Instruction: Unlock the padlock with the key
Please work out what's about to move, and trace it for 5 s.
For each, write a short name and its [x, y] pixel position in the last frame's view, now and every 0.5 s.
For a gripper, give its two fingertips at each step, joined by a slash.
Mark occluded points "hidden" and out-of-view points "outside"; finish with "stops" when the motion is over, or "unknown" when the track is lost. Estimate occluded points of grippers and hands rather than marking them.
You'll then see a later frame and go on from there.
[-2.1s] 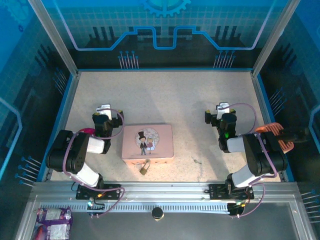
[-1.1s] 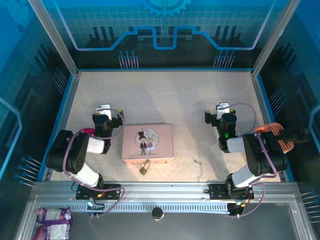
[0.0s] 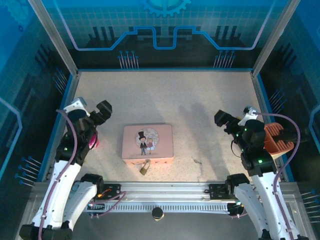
small metal key: [197, 161] hidden hidden hidden hidden hidden hidden hidden hidden [180, 139] [173, 134]
robot's left gripper: [91, 113]/[106, 103] [125, 125]/[144, 127] [127, 144]/[145, 149] [128, 140]/[146, 144] [128, 140]/[146, 143] [127, 140]/[145, 144] [128, 138]/[146, 142] [144, 126]/[159, 138] [158, 132]/[167, 148] [170, 136]/[174, 148] [172, 132]/[176, 140]
robot's right gripper: [220, 111]/[235, 118] [198, 140]/[215, 143] [191, 161]/[206, 162] [193, 163]/[201, 164] [192, 162]/[197, 161] [195, 162]/[198, 161] [194, 155]/[194, 155] [195, 143]/[195, 143] [189, 139]/[189, 140] [181, 137]/[181, 137] [175, 130]/[175, 130]

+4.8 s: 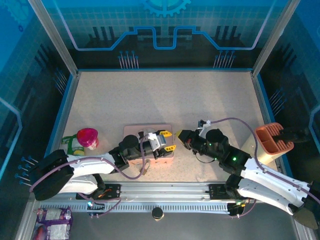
small metal key: [175, 136] [172, 132] [171, 132] hidden hidden [159, 141] [159, 145] [159, 147] [160, 147] [163, 145] [171, 137]
robot's left gripper: [172, 135]/[176, 145] [171, 132]/[173, 135] [170, 131]/[170, 131] [160, 122]/[160, 122] [154, 133]/[154, 133] [155, 143]/[155, 143] [157, 147]/[157, 147] [157, 149]/[157, 149] [156, 150]/[156, 150] [149, 133]/[154, 142] [134, 128]/[144, 133]
robot's right gripper: [177, 134]/[177, 134] [174, 129]/[174, 129] [174, 129]/[175, 129] [186, 129]/[196, 127] [172, 143]/[179, 136] [164, 151]/[168, 141] [162, 150]/[164, 144] [162, 149]/[163, 145] [161, 148]/[162, 147] [166, 144]/[166, 144] [173, 136]/[173, 136]

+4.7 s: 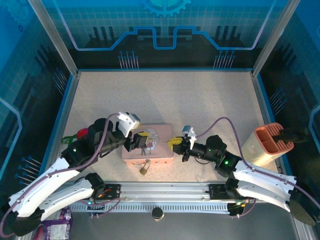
pink tin box: [148, 144] [148, 144] [148, 144] [152, 141] [158, 137] [163, 128] [167, 119] stops
brass padlock: [145, 169] [145, 169] [145, 169] [149, 166] [155, 162] [163, 152] [169, 142] [170, 139] stops
small metal key: [166, 142] [174, 134] [177, 135] [178, 135] [179, 136] [182, 135] [188, 136] [190, 137] [192, 137] stops
robot's left gripper: [141, 125]/[149, 134] [123, 137]/[135, 138] [119, 156]/[137, 156] [125, 157]/[143, 157] [131, 154]/[148, 156] [140, 143]/[157, 142] [147, 130]/[163, 129] [144, 124]/[161, 126] [130, 142]/[146, 145] [140, 154]/[152, 159] [157, 149]/[167, 152]
robot's right gripper: [169, 142]/[169, 142] [177, 135]/[177, 135] [179, 136]/[180, 136] [180, 136]/[180, 136] [181, 137]/[181, 137] [184, 135]/[185, 135] [192, 137]/[193, 137] [193, 139]/[194, 139] stops

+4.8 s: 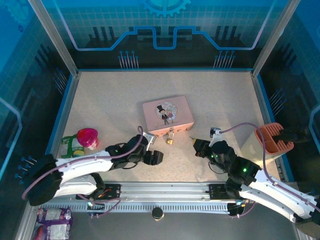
pink tin box: [168, 116] [168, 116] [168, 116] [168, 116] [168, 116] [166, 115] [157, 109] [153, 112] [155, 116] stops
brass padlock: [170, 139] hidden hidden hidden hidden [167, 136] [155, 129] [151, 132] [157, 138] [160, 138] [161, 137]
small metal key: [193, 139] [193, 138] [193, 138] [191, 138] [189, 139] [187, 140] [183, 143] [175, 145] [173, 145] [168, 147] [166, 147]
robot's left gripper: [151, 152]/[162, 156] [163, 139]/[174, 143] [166, 138]/[175, 140] [169, 139]/[174, 140] [171, 139]/[173, 140] [169, 139]/[170, 139] [155, 129]/[156, 129] [154, 136]/[155, 136] [157, 139]/[158, 139] [161, 140]/[162, 139] [162, 139]/[162, 138]
robot's right gripper: [195, 140]/[195, 140] [195, 139]/[195, 139] [195, 139]/[195, 139] [193, 140]/[194, 140] [191, 139]/[191, 139] [190, 141]/[191, 141] [185, 145]/[185, 145] [177, 146]/[177, 146] [176, 147]/[176, 147] [170, 150]/[170, 150] [170, 147]/[170, 148]

